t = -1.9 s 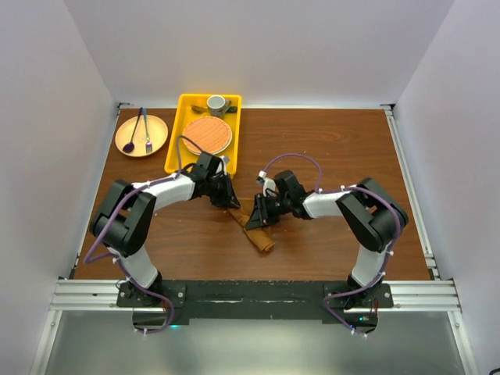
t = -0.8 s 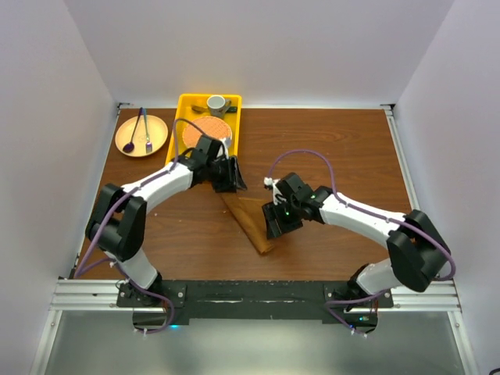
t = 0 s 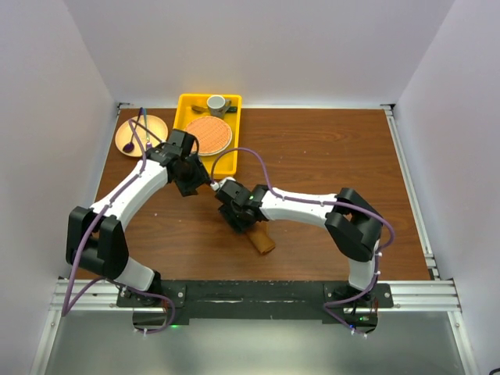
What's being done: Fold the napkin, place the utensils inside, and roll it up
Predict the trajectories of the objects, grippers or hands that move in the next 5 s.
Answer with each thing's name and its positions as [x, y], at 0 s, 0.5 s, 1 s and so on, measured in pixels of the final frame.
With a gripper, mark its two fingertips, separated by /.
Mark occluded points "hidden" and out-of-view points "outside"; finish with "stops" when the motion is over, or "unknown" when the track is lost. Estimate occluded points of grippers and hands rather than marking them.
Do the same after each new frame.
brown rolled napkin: [248, 222] [248, 220] [249, 220] [255, 223] [260, 225] stops
robot's left gripper: [198, 192]/[210, 185] [198, 193]/[210, 186] [210, 201]/[222, 195] [243, 203]/[249, 200] [248, 204]/[250, 202] [248, 202]/[250, 201] [247, 196]/[250, 195] [215, 181]/[222, 176] [204, 194]/[211, 189] [204, 196]/[212, 190] [210, 195]/[217, 190]
robot's right gripper: [239, 228]/[252, 217] [245, 227]/[251, 221] [247, 225]/[250, 223] [252, 227]/[253, 227] [257, 230]/[261, 230] [273, 231]/[282, 228] [279, 240]/[290, 236] [250, 228]/[265, 214] [254, 231]/[267, 216] [261, 227]/[266, 222] [250, 229]/[253, 228]

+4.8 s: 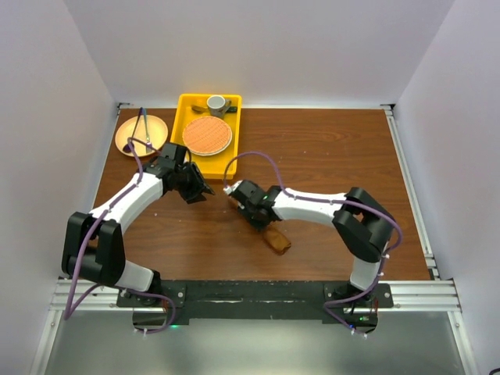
robot's left gripper: [206, 198]/[213, 193] [218, 195]/[225, 190] [243, 202]/[249, 198] [245, 200]/[251, 197] [246, 200]/[252, 196] [244, 191]/[252, 187] [212, 181]/[221, 175] [206, 188]/[215, 182] stops
robot's right gripper: [257, 227]/[261, 224] [250, 231]/[252, 231] [257, 229]/[261, 230] [267, 219]/[278, 217] [285, 242]/[295, 240] [276, 233]/[291, 226] [261, 226]/[272, 213] [257, 227]/[265, 217] [254, 231]/[264, 218] [259, 224]/[264, 218] [247, 224]/[249, 223]

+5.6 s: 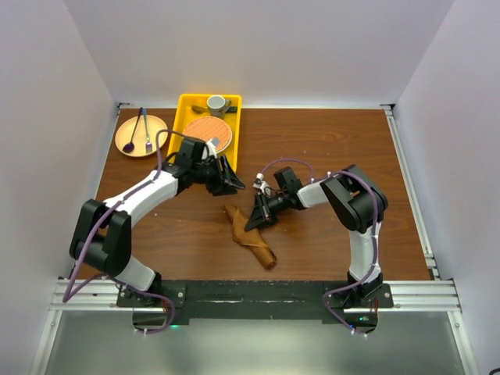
brown rolled napkin: [250, 236] [263, 230] [268, 227] [270, 227] [270, 227] [270, 226] [270, 226] [270, 226] [270, 226] [272, 225] [292, 214]
robot's left gripper: [237, 191]/[244, 187] [249, 201]/[256, 197] [257, 198]/[263, 194] [258, 197]/[265, 193] [257, 198]/[264, 194] [257, 192]/[264, 189] [254, 182]/[262, 179] [231, 179]/[239, 176] [230, 182]/[238, 179] [228, 180]/[236, 176] [226, 179]/[234, 175]
robot's right gripper: [246, 229]/[247, 230] [260, 223]/[261, 224] [261, 215]/[268, 218] [281, 208]/[293, 207] [281, 240]/[284, 240] [290, 241]/[293, 241] [272, 211]/[287, 209] [264, 217]/[279, 210] [260, 222]/[274, 214] [260, 227]/[274, 216] [268, 221]/[277, 215]

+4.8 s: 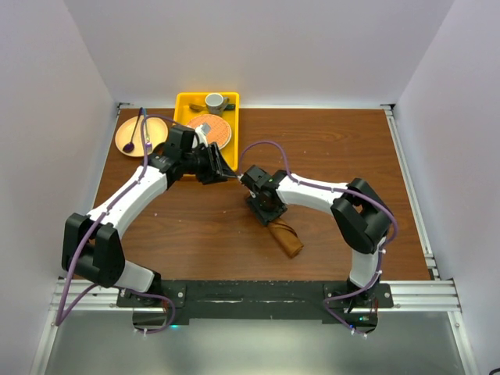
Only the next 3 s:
brown rolled napkin: [274, 223] [315, 202] [356, 181] [376, 176] stops
robot's left gripper: [227, 179]/[235, 175] [227, 179]/[235, 175] [229, 186]/[236, 182] [231, 190]/[238, 186] [232, 188]/[239, 185] [226, 189]/[237, 184] [219, 166]/[232, 162]
robot's right gripper: [266, 223]/[276, 216] [281, 208]/[290, 204] [354, 180]/[361, 180] [369, 175]/[385, 172] [364, 172]/[382, 170] [330, 143]/[357, 140] [321, 177]/[351, 178]

